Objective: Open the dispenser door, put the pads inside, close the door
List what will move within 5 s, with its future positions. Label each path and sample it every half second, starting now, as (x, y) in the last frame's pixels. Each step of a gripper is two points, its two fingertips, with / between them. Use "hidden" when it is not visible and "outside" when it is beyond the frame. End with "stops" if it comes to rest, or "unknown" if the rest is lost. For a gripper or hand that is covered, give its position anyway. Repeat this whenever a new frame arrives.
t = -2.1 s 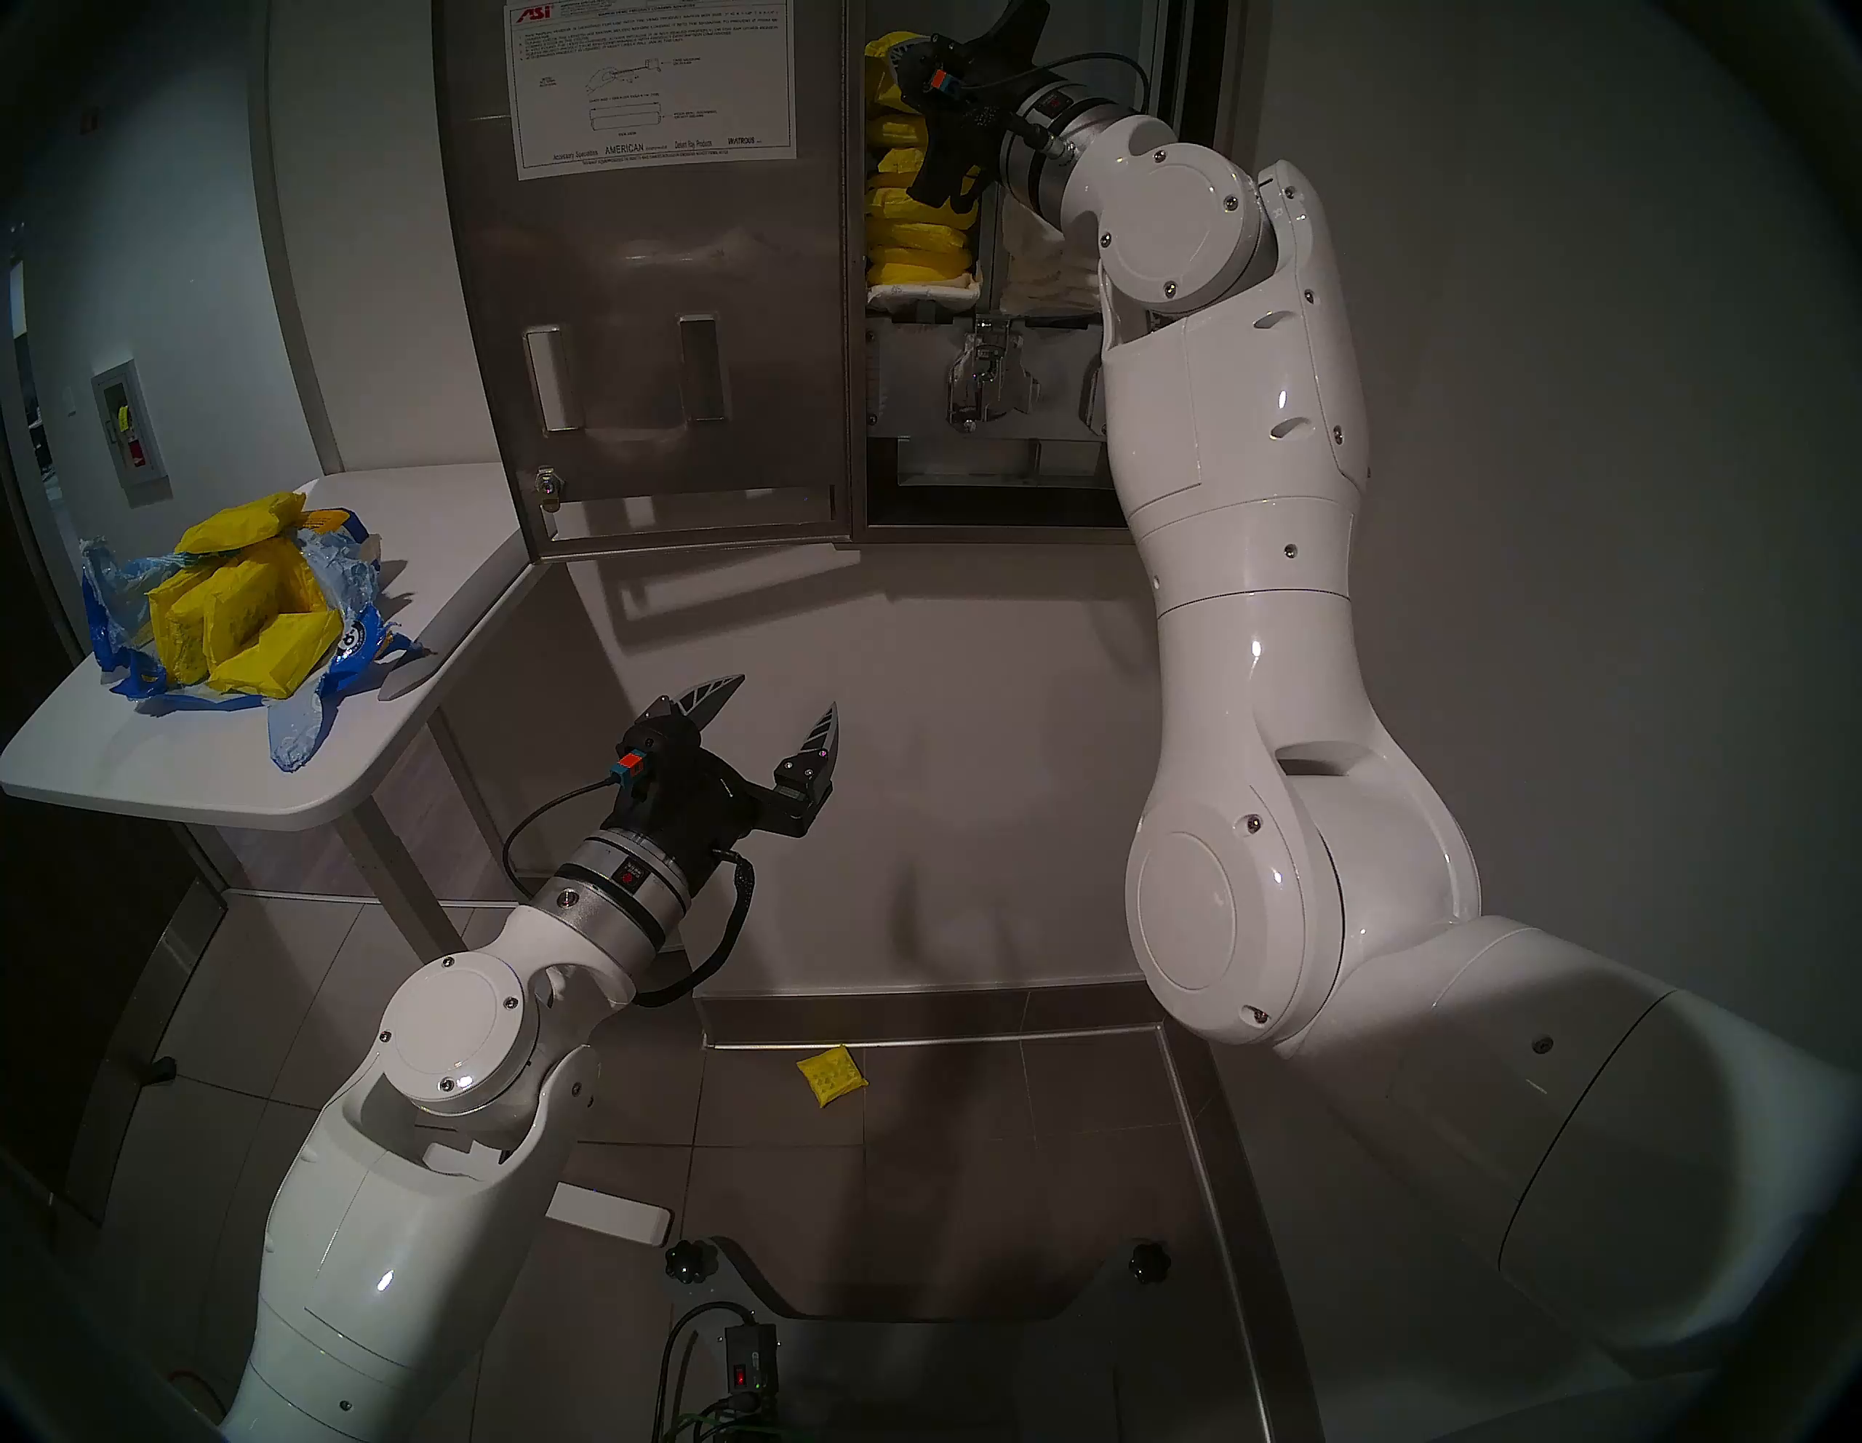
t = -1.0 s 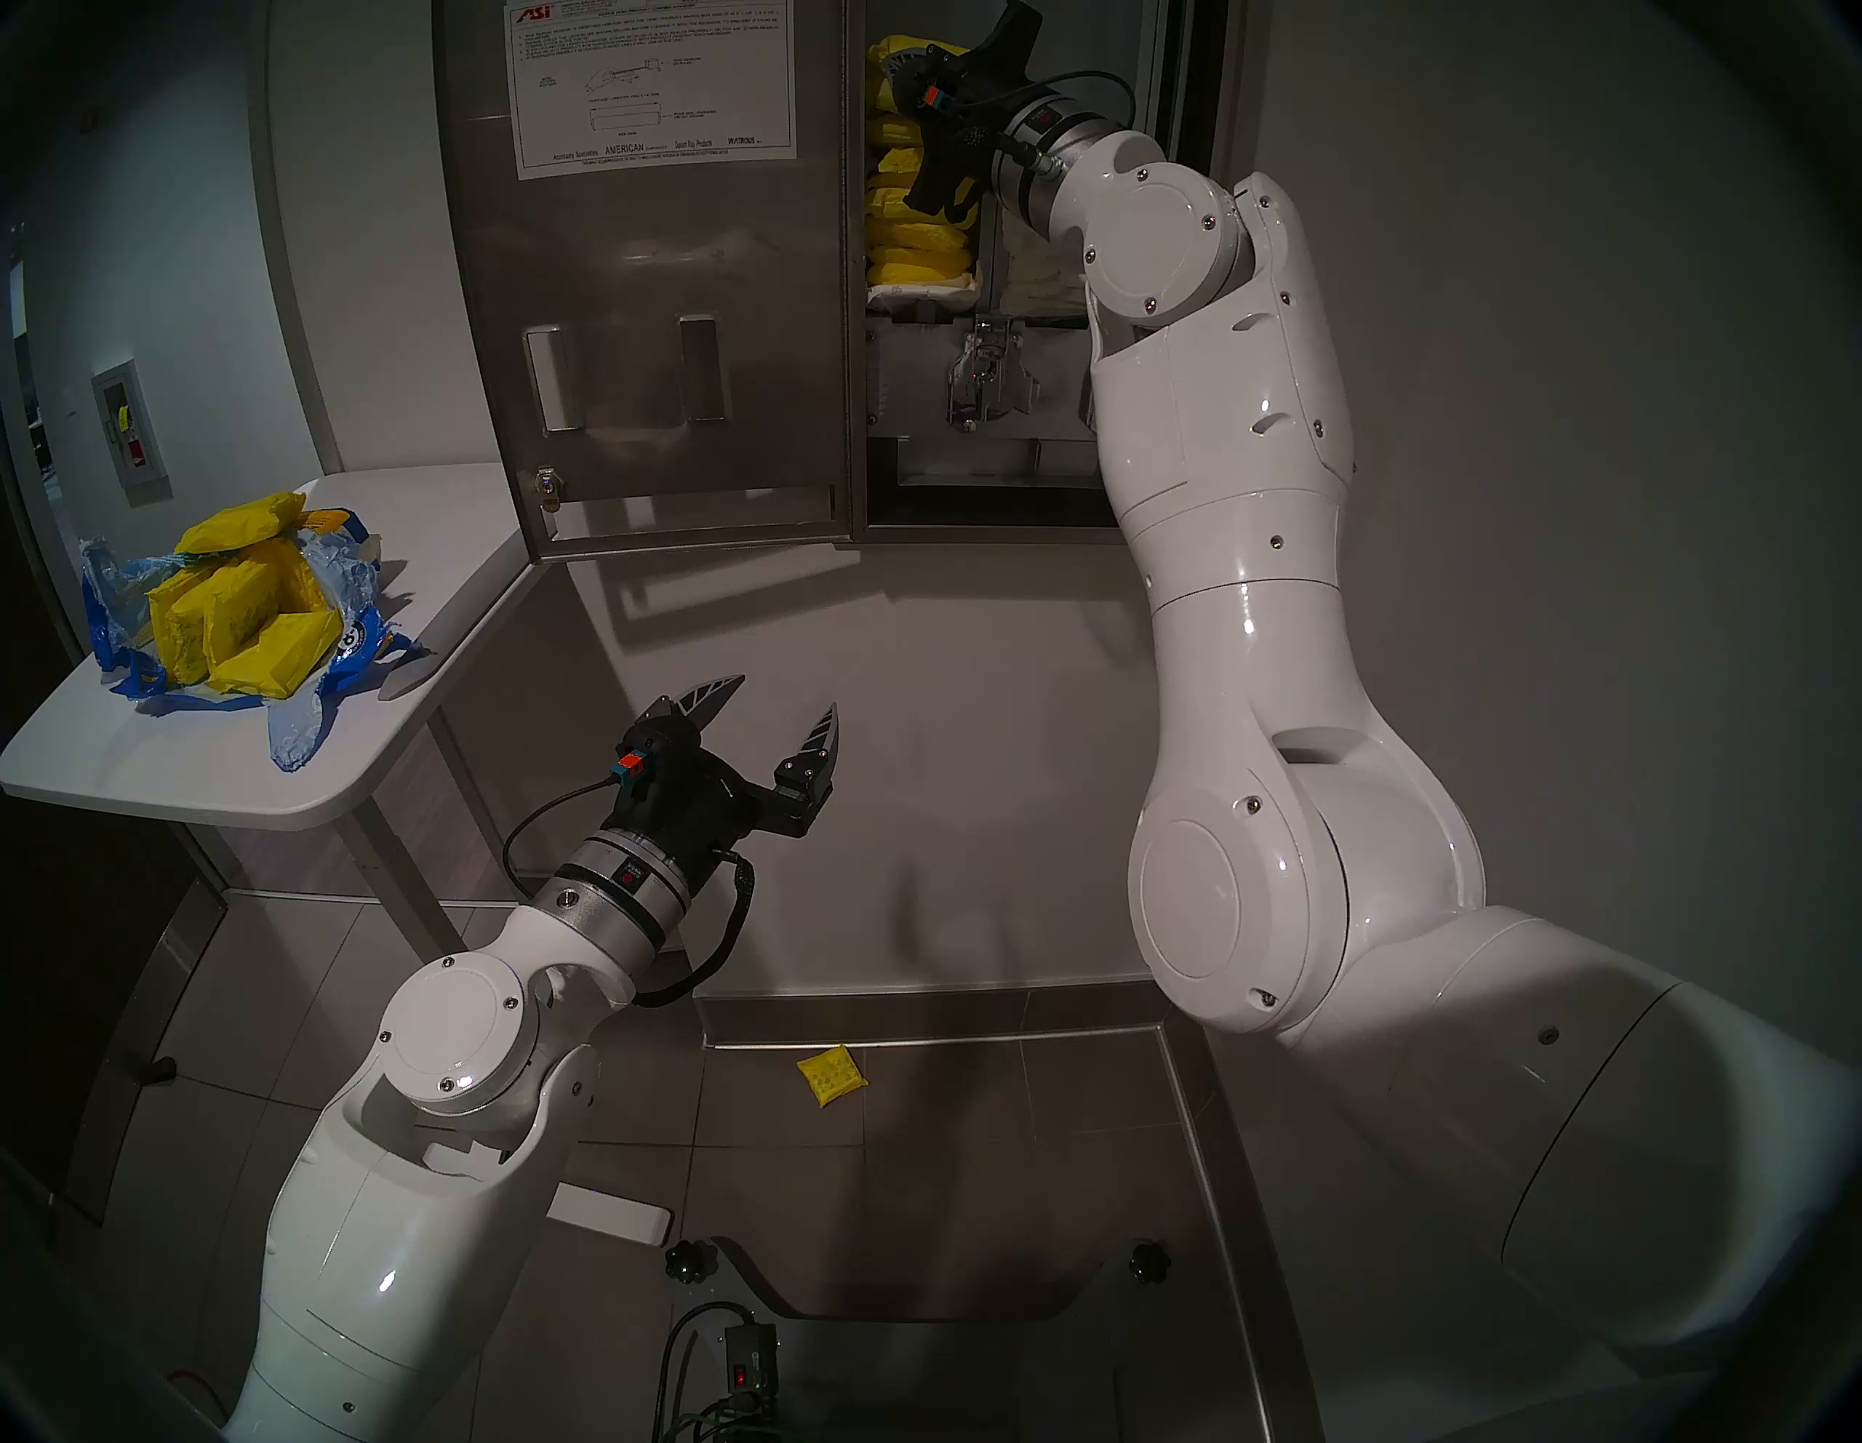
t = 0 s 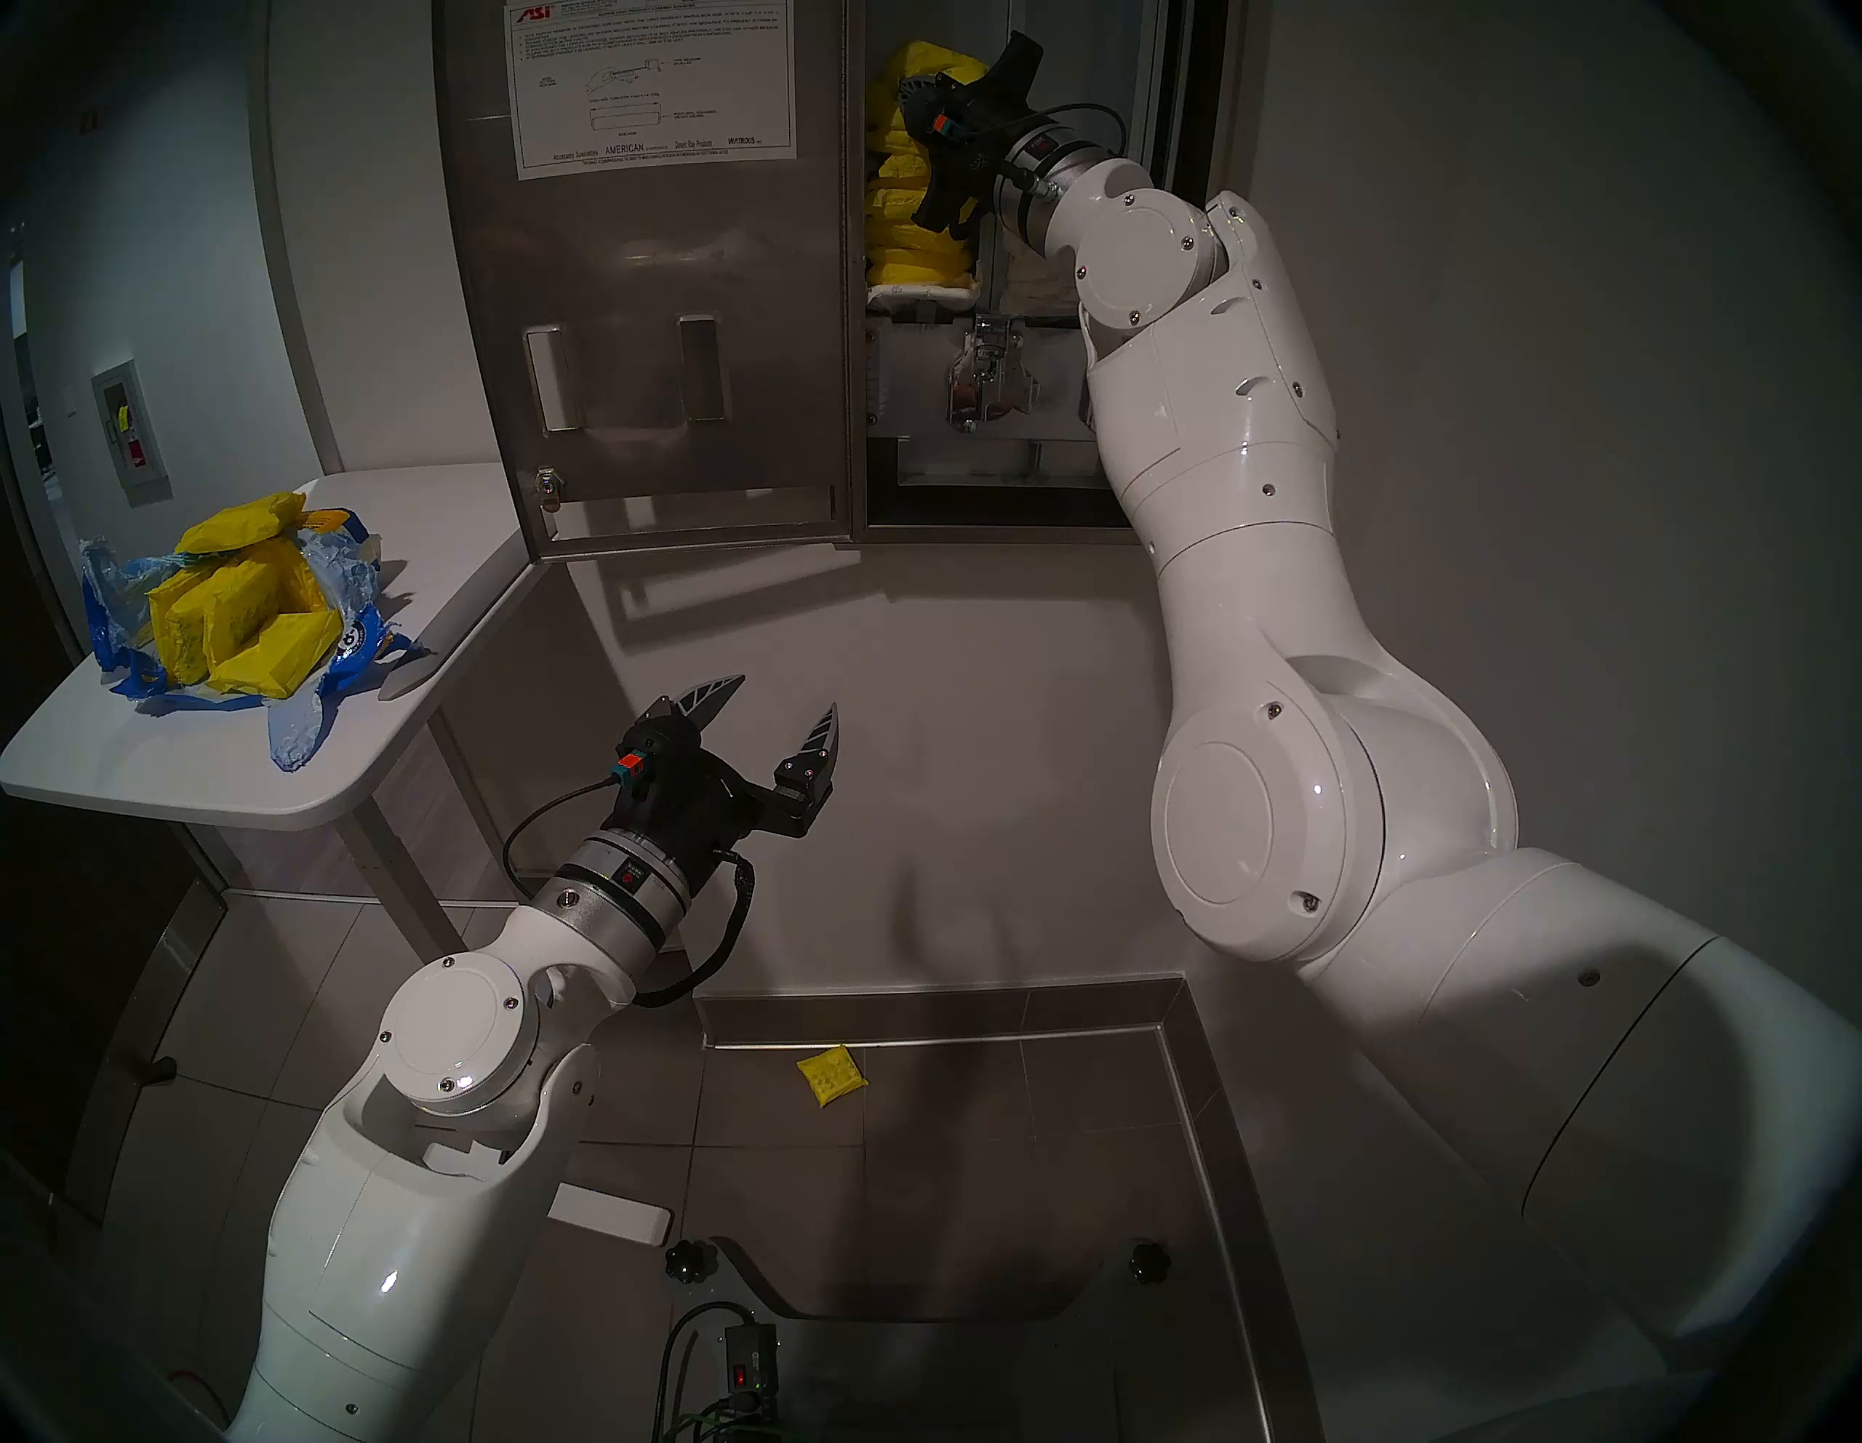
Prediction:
robot's right gripper: (933, 90)/(931, 92) (945, 66)/(943, 69) (967, 37)/(952, 63) (968, 43)/(947, 77) (975, 35)/(949, 76) outside/(957, 44) outside outside (1305, 71)/(1302, 71) (1310, 216)/(1306, 218) (1299, 378)/(1274, 394)

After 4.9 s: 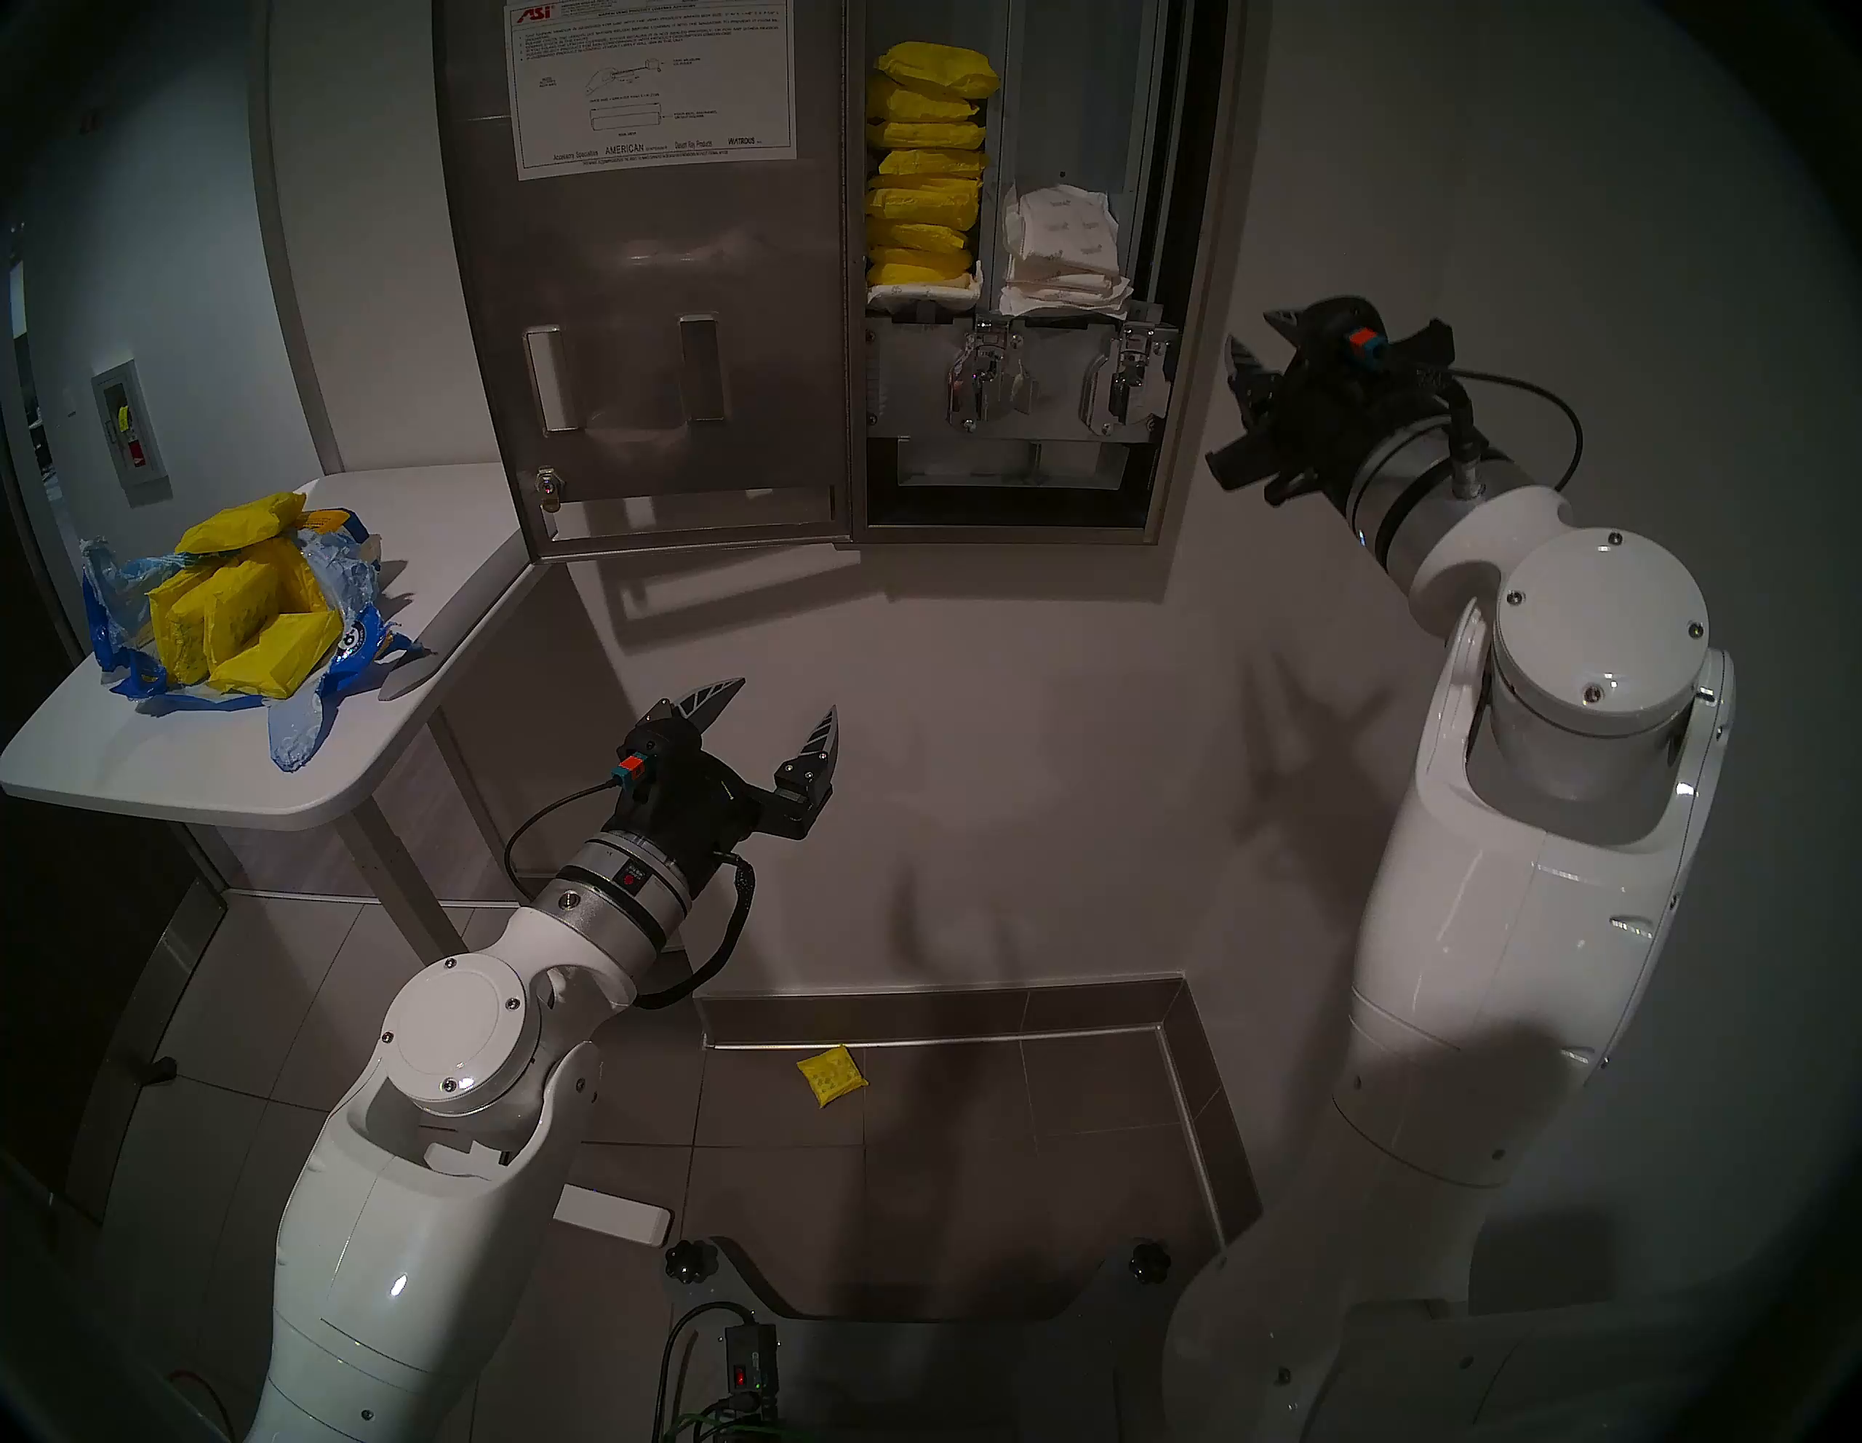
robot's left gripper: (714, 711)/(806, 741) (715, 711)/(806, 742) (714, 711)/(806, 742) (714, 710)/(805, 741) (713, 709)/(805, 740) (703, 621)/(800, 656) (601, 506)/(701, 556) (389, 434)/(483, 476) (352, 459)/(429, 499) (376, 485)/(446, 526) (394, 444)/(467, 484)
robot's right gripper: (1293, 354)/(1278, 363) (1312, 467)/(1266, 494) (1323, 596)/(1239, 640) (1323, 664)/(1220, 710) (1339, 658)/(1226, 696) (1354, 660)/(1235, 692) (1361, 653)/(1240, 682) stops

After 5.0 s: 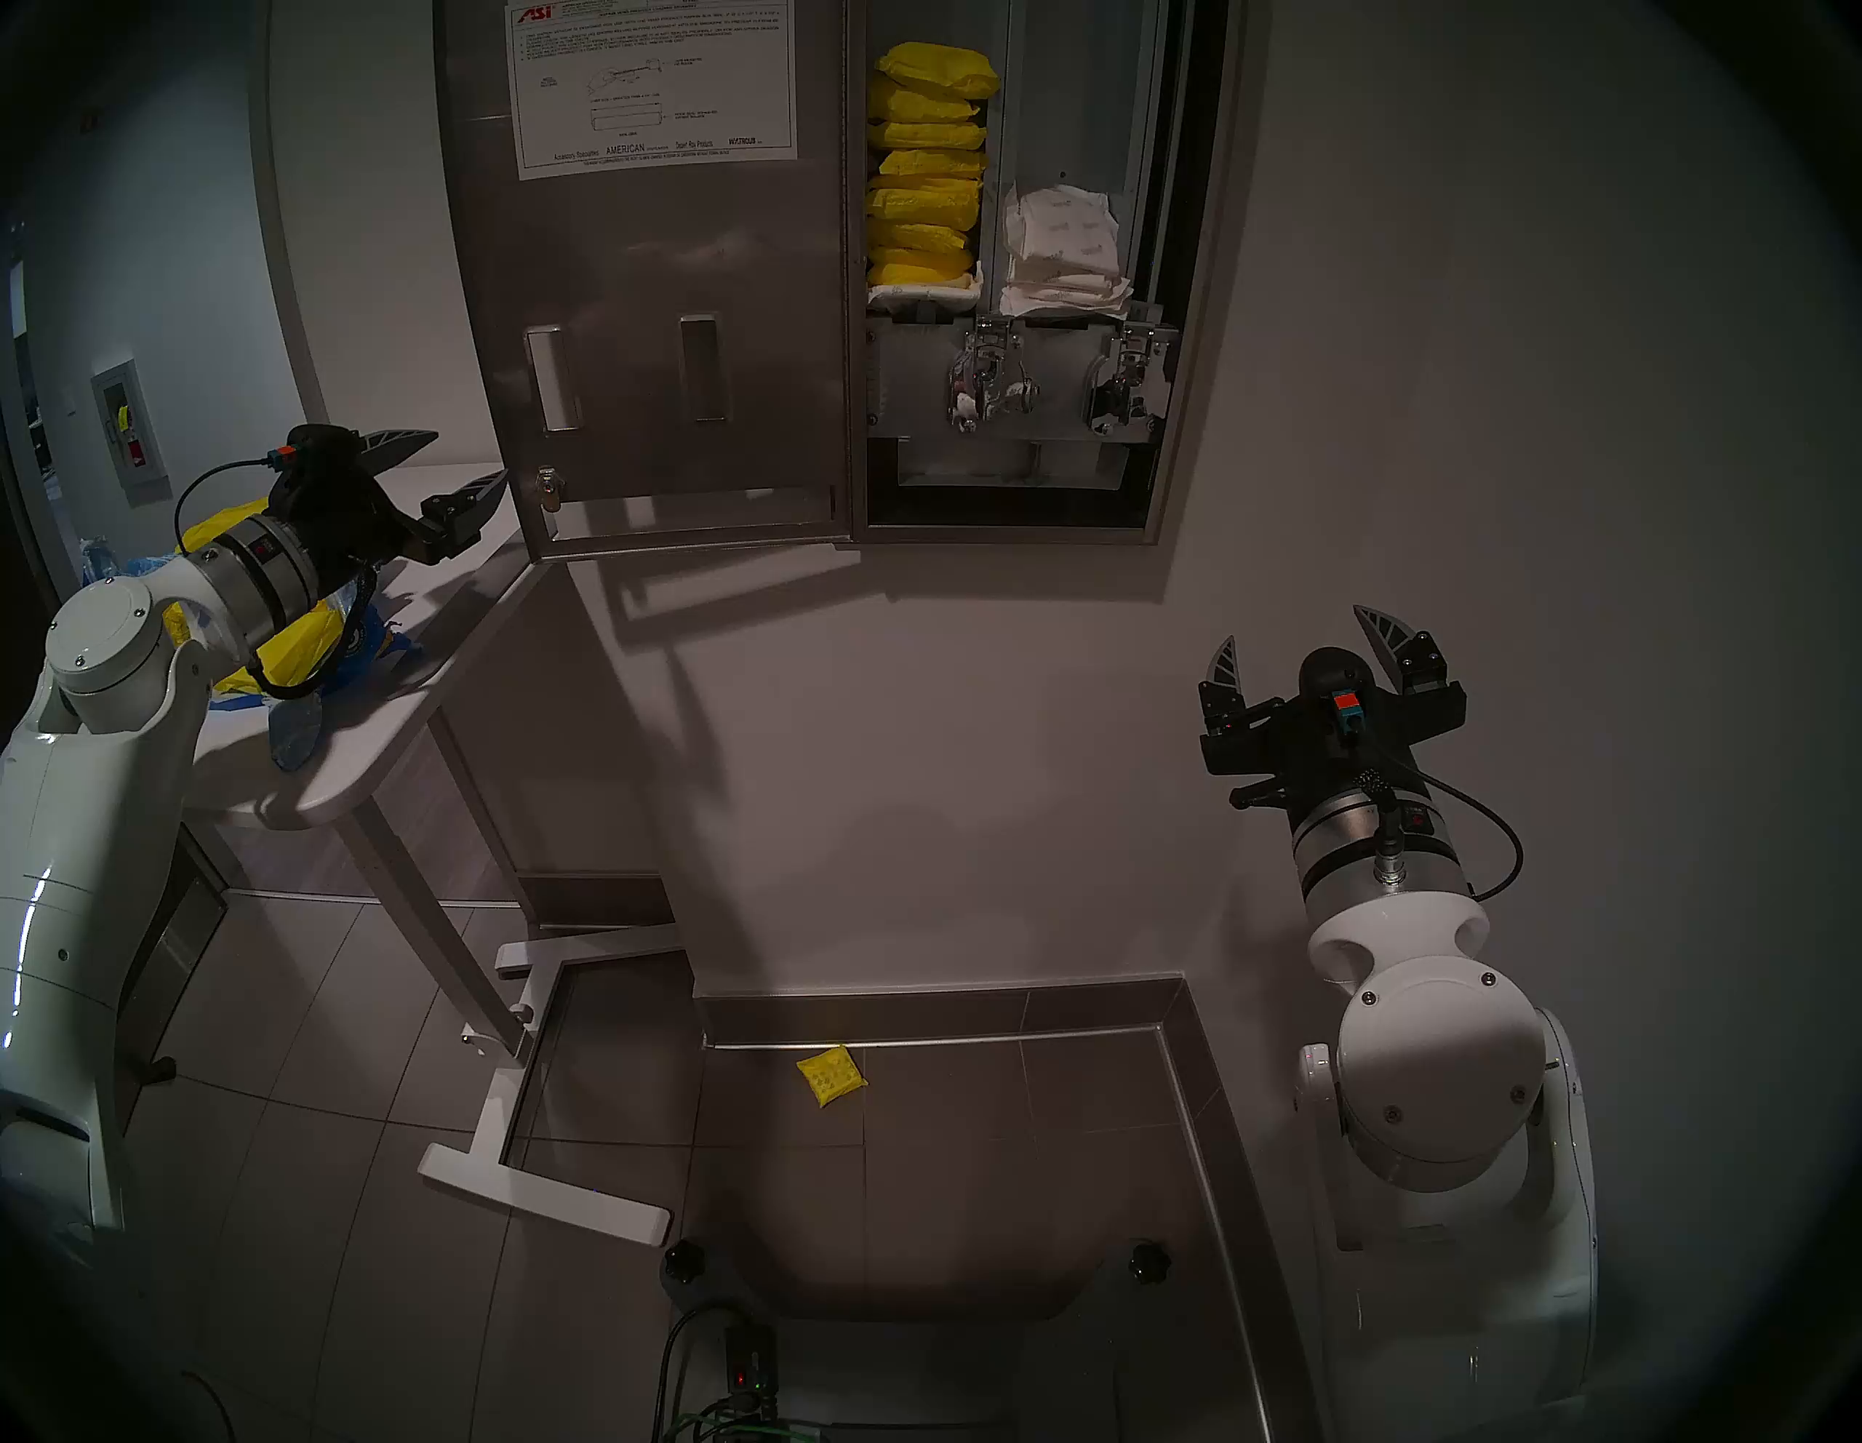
stainless steel dispenser door: (655, 262) (655, 262) (655, 262) (655, 262) (649, 268) (647, 273) (700, 277) (835, 279) (970, 281) (1030, 274) (1038, 263)
robot's left gripper: (394, 444)/(467, 484) (411, 410)/(485, 448) (444, 411)/(517, 447) (478, 406)/(550, 438) (516, 392)/(582, 433) (522, 387)/(580, 435) (532, 397)/(579, 449) (594, 422)/(618, 493) (700, 515)/(695, 618) (727, 553)/(764, 638) (797, 668)/(859, 728)

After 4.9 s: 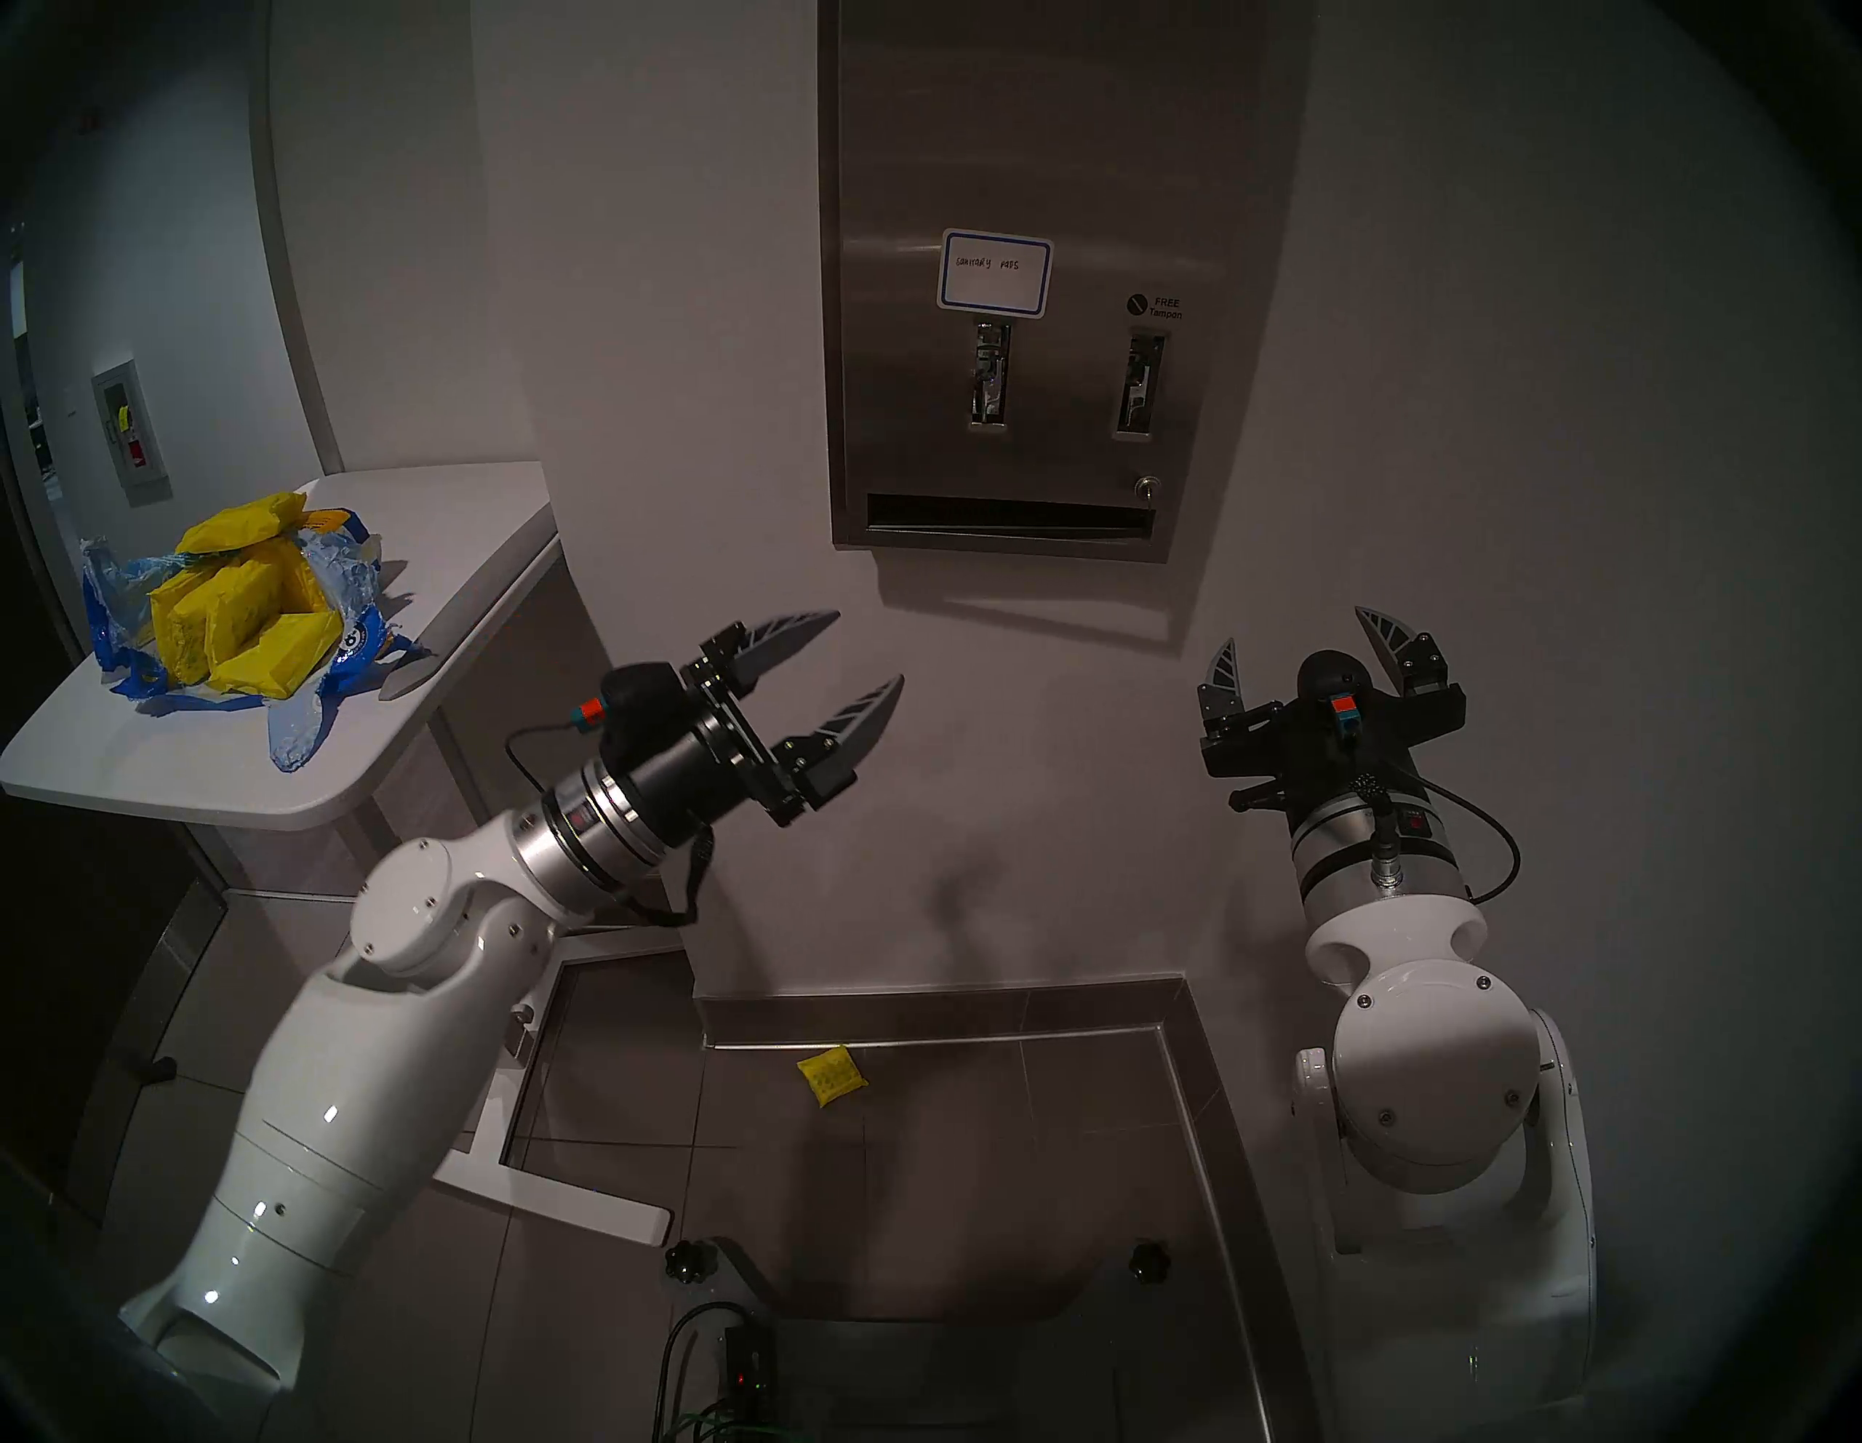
robot's left gripper: (790, 649)/(848, 714) (785, 720)/(859, 756) (739, 726)/(825, 741) (719, 727)/(811, 731) (713, 731)/(807, 730) (707, 734)/(803, 730) (702, 738)/(798, 732) (697, 742)/(795, 734) stops
robot's right gripper: (1372, 650)/(1247, 678) (1370, 652)/(1246, 680) (1382, 584)/(1251, 613) (1341, 505)/(1338, 505) (1347, 416)/(1343, 418) (1278, 377)/(1274, 379) (1204, 388)/(1201, 389) (1173, 388)/(1170, 389) (1163, 362)/(1160, 364) (1172, 340)/(1169, 341) (1161, 323)/(1158, 324)

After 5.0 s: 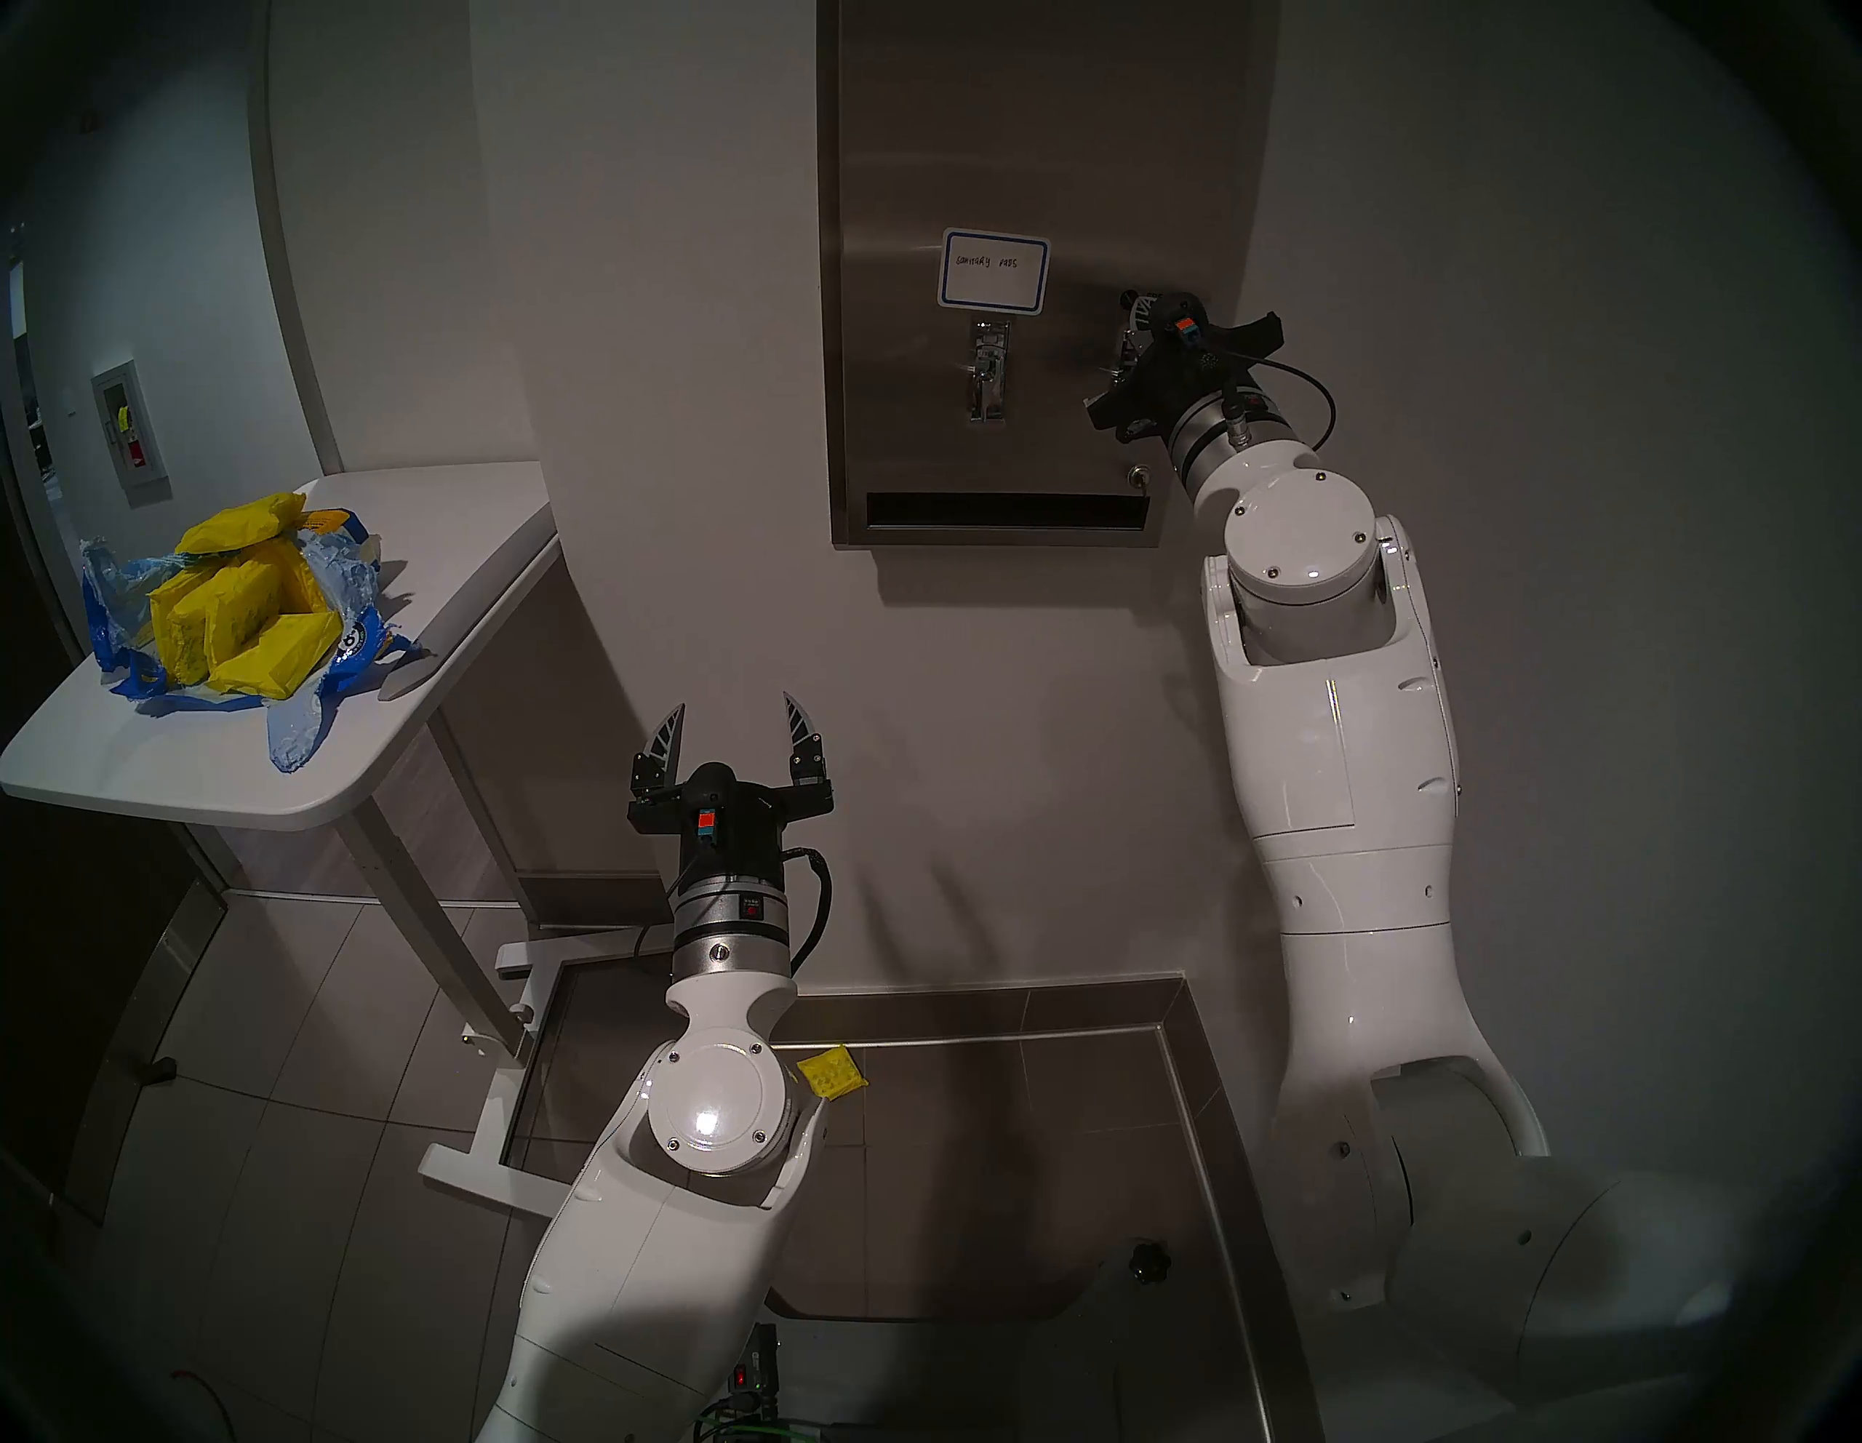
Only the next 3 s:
robot's right gripper: (1161, 323)/(1158, 324) (1170, 250)/(1167, 251) (1186, 174)/(1183, 175) (1211, 92)/(1208, 93) (1312, 136)/(1309, 137) (1351, 259)/(1349, 260) (1349, 341)/(1346, 342)

